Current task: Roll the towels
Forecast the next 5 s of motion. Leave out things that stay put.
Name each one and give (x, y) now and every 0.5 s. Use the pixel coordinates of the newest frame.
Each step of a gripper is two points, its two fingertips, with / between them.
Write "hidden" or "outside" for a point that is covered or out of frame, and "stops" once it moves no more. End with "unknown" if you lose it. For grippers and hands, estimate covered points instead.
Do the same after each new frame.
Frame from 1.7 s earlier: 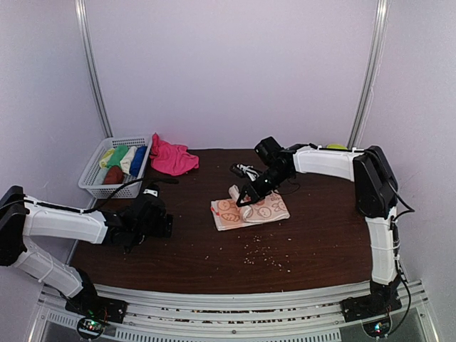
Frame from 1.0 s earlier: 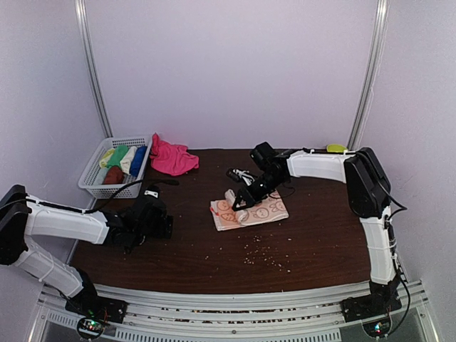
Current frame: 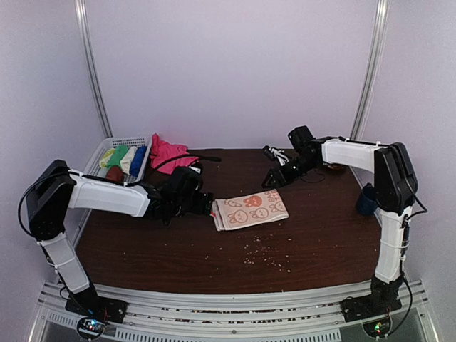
left gripper: (211, 214)/(213, 197) (215, 216)/(218, 198) (218, 217)/(222, 200) (221, 216)/(225, 199) (221, 217)/(226, 200) (221, 219)/(225, 204) (219, 218)/(223, 205) (227, 214)/(233, 197) (231, 222)/(238, 205) (228, 230)/(235, 216) (219, 220)/(227, 209)
right gripper: (262, 186)/(268, 188) (266, 188)/(272, 190) (269, 189)/(275, 192) (271, 193)/(280, 197) (272, 196)/(281, 200) (273, 196)/(281, 201) (272, 197)/(281, 202) (273, 187)/(281, 193) (279, 178)/(288, 186) (281, 177)/(290, 185) (280, 181)/(290, 189)

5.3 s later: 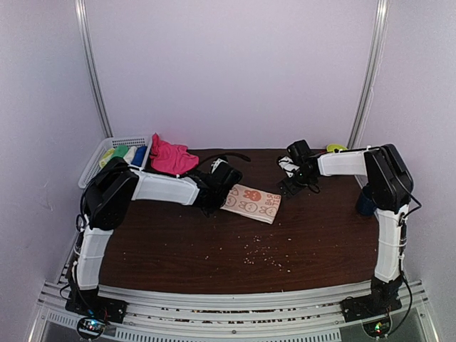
peach bunny-print towel: (247, 202) (247, 202) (247, 202) (247, 202) (242, 204) (236, 209) (229, 214) stops
left gripper: (212, 214)/(221, 204) (206, 215)/(214, 206) (203, 218)/(210, 209) (207, 227)/(214, 215) (207, 228)/(213, 216) (194, 231)/(200, 219) (186, 248)/(194, 229) (199, 264)/(207, 253) (201, 263)/(200, 238) (202, 262)/(191, 221) (204, 259)/(190, 217)
right gripper: (280, 191)/(289, 198) (280, 197)/(290, 204) (281, 200)/(292, 206) (287, 190)/(296, 196) (275, 198)/(286, 205) (269, 214)/(283, 219) (256, 233)/(273, 234) (278, 228)/(299, 231) (265, 227)/(279, 241) (250, 227)/(257, 252) (249, 228)/(252, 250)

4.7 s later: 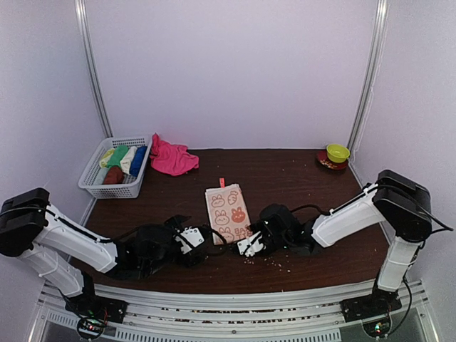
peach bunny-print towel: (229, 214) (229, 215) (229, 217) (230, 219) (232, 222) (233, 223) (234, 224) (235, 223) (235, 220) stops
left gripper: (204, 259)/(190, 217) (204, 258)/(191, 217) (209, 259)/(199, 226) (221, 254)/(214, 235) (227, 256)/(221, 239) (230, 257)/(225, 243) (231, 257)/(226, 246) (228, 252)/(225, 244) (225, 246)/(224, 239) stops
right gripper: (248, 227)/(254, 251) (250, 228)/(252, 249) (249, 231)/(254, 246) (252, 239)/(259, 242) (254, 243)/(258, 247) (256, 246)/(259, 249) (258, 247)/(261, 251) (259, 247)/(263, 252) (258, 246)/(261, 251) (256, 244)/(259, 249) (255, 241)/(258, 246)

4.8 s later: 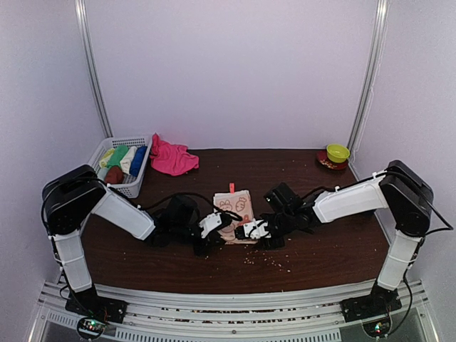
left gripper: (225, 243)/(223, 237) (224, 244)/(222, 235) (224, 244)/(221, 233) (222, 241)/(222, 233) (221, 237)/(224, 233) (225, 233)/(230, 228) (225, 236)/(227, 233) (225, 236)/(227, 233) (225, 234)/(227, 230) (226, 231)/(228, 228) (226, 230)/(228, 227)
right gripper: (255, 242)/(259, 247) (254, 239)/(258, 243) (254, 236)/(256, 239) (254, 235)/(256, 238) (254, 235)/(256, 237) (254, 235)/(256, 237) (254, 235)/(256, 237) (253, 236)/(256, 239) (254, 233)/(257, 236) (255, 229)/(258, 232) (255, 226)/(257, 229)

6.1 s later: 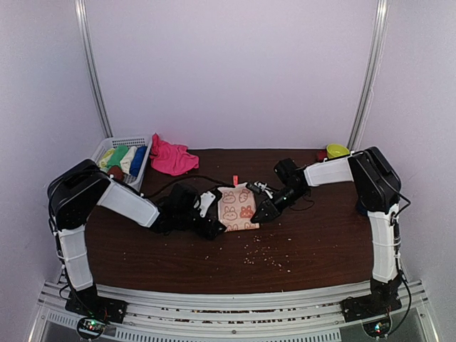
left gripper: (224, 230)/(227, 227) (216, 229)/(221, 221) (208, 228)/(215, 216) (200, 227)/(209, 210) (213, 230)/(217, 215) (226, 234)/(225, 220) (230, 232)/(228, 220) (230, 232)/(228, 221) (229, 235)/(228, 224) (227, 238)/(226, 228) (226, 238)/(226, 231)
right gripper: (251, 220)/(254, 223) (251, 219)/(254, 222) (251, 219)/(254, 222) (252, 218)/(254, 221) (252, 218)/(254, 221) (252, 218)/(254, 221) (252, 218)/(254, 221) (252, 218)/(254, 221) (261, 209)/(262, 218) (269, 214)/(273, 234) (265, 226)/(272, 252)

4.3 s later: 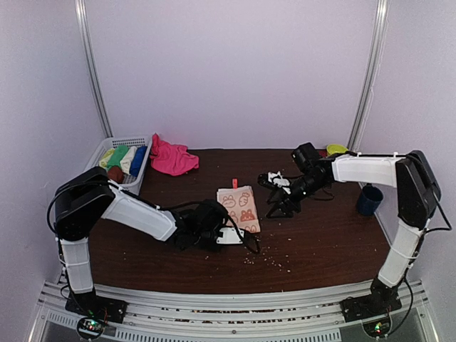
peach bunny-print towel: (238, 210) (239, 210) (239, 215) (239, 217) (238, 218) (237, 216) (237, 213) (237, 213) (241, 215) (244, 217) (246, 217)
left gripper: (229, 238)/(227, 227) (224, 237)/(225, 229) (226, 239)/(227, 233) (227, 241)/(227, 235) (221, 243)/(220, 236) (204, 238)/(203, 230) (212, 238)/(210, 224) (221, 239)/(218, 224) (228, 239)/(224, 225) (231, 237)/(228, 226) (233, 237)/(230, 228)
right gripper: (267, 203)/(267, 217) (270, 227)/(280, 254) (260, 227)/(266, 250) (252, 229)/(256, 248) (254, 232)/(255, 245) (252, 234)/(256, 238) (249, 230)/(252, 233) (249, 229)/(251, 231) (251, 231)/(253, 234) (253, 234)/(255, 237) (255, 234)/(257, 237)

